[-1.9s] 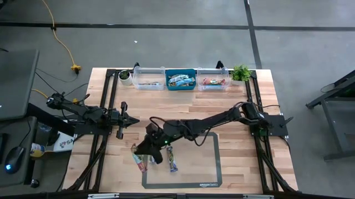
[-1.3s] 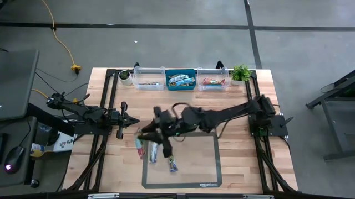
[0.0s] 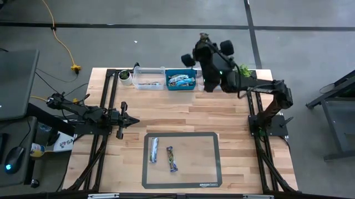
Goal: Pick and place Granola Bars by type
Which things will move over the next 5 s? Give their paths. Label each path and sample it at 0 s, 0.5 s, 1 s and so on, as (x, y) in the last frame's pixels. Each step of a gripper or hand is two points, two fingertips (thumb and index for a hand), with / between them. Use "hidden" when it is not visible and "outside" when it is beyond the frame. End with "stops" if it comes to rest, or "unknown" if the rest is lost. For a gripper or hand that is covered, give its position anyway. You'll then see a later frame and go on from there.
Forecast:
hand on the right: outside outside outside (226, 185)/(230, 175) (222, 183)/(223, 173) (221, 184)/(223, 174) (222, 189)/(226, 178) (224, 195)/(227, 185) outside outside outside
robot's right gripper: (201, 39)/(205, 38) (203, 43)/(206, 41) (207, 60)/(209, 58) (210, 68)/(209, 66) (209, 76)/(208, 73) (209, 78)/(208, 76) (214, 79)/(212, 74) (212, 83)/(211, 77) (207, 98)/(207, 96) (202, 101)/(202, 101) (197, 100)/(197, 100)

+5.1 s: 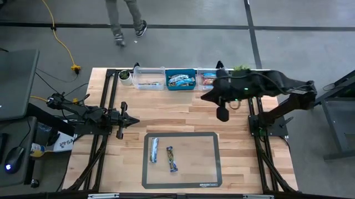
robot's left gripper: (140, 121)/(140, 121) (140, 120)/(140, 120) (140, 120)/(140, 120) (140, 119)/(140, 119) (140, 119)/(140, 119) (140, 119)/(140, 119) (140, 119)/(140, 119) (140, 119)/(140, 119) (140, 117)/(140, 117) (138, 115)/(138, 115) (134, 115)/(134, 115)
robot's right gripper: (200, 99)/(200, 99) (222, 88)/(222, 88) (245, 82)/(245, 82) (251, 84)/(251, 84) (239, 93)/(239, 93) (230, 101)/(230, 101) (225, 107)/(225, 107) (223, 110)/(223, 110) (222, 112)/(222, 112) stops

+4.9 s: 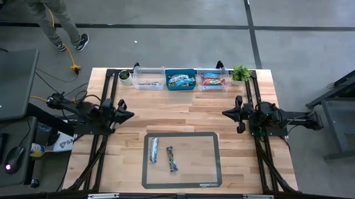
robot's left gripper: (135, 114)/(135, 114) (129, 120)/(129, 120) (136, 135)/(136, 135) (146, 136)/(146, 136) (153, 149)/(153, 149) (152, 155)/(152, 155) (150, 151)/(156, 153) (152, 147)/(159, 148) (151, 150)/(157, 152) (151, 153)/(157, 154) (152, 153)/(156, 154)

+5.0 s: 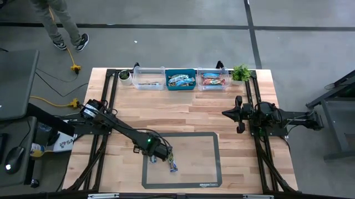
light blue and silver granola bar: (154, 150) (156, 145) (157, 122) (149, 86) (146, 71) (148, 76) (149, 78) (149, 78) (149, 78) hidden hidden
hand on the left: outside outside outside outside (114, 196)/(111, 188) (120, 192)/(118, 184) (123, 190)/(121, 182) (124, 191)/(120, 181) (125, 194)/(119, 185) outside outside
robot's left gripper: (152, 153)/(156, 154) (156, 150)/(159, 150) (157, 126)/(159, 127) (146, 83)/(148, 85) (144, 72)/(144, 74) (145, 77)/(145, 80) (146, 80)/(146, 82) (147, 80)/(147, 83) (148, 73)/(149, 77) (153, 83)/(158, 84) (158, 109)/(163, 111)

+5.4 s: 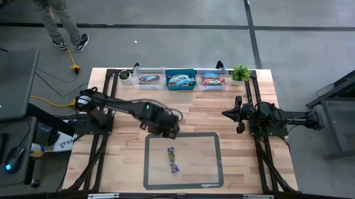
robot's left gripper: (160, 132)/(165, 133) (158, 148)/(164, 150) (164, 154)/(170, 154) (173, 162)/(178, 161) (170, 159)/(176, 158) (168, 158)/(178, 157) (167, 156)/(176, 154) (168, 156)/(177, 154) (169, 158)/(178, 156) (170, 158)/(174, 158) (175, 156)/(178, 156)

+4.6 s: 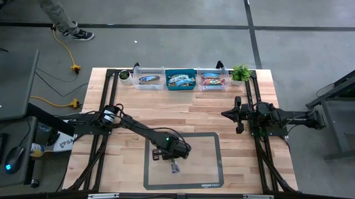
brown and dark blue granola bar: (173, 160) (180, 158) (190, 134) (201, 110) hidden (150, 49) (147, 56) (151, 67) (150, 77) (151, 80) (151, 81)
hand on the left: outside outside outside outside outside (119, 191)/(114, 184) (122, 185)/(118, 175) (137, 184)/(133, 175) (138, 187)/(134, 178) (140, 186)/(137, 176) (142, 185)/(138, 173)
robot's left gripper: (171, 158)/(174, 158) (177, 155)/(179, 155) (193, 138)/(196, 138) (200, 102)/(203, 103) (182, 57)/(185, 58) (154, 44)/(156, 47) (147, 54)/(148, 56) (154, 63)/(154, 66) (149, 75)/(149, 78) (149, 79)/(149, 81) (153, 79)/(152, 81)

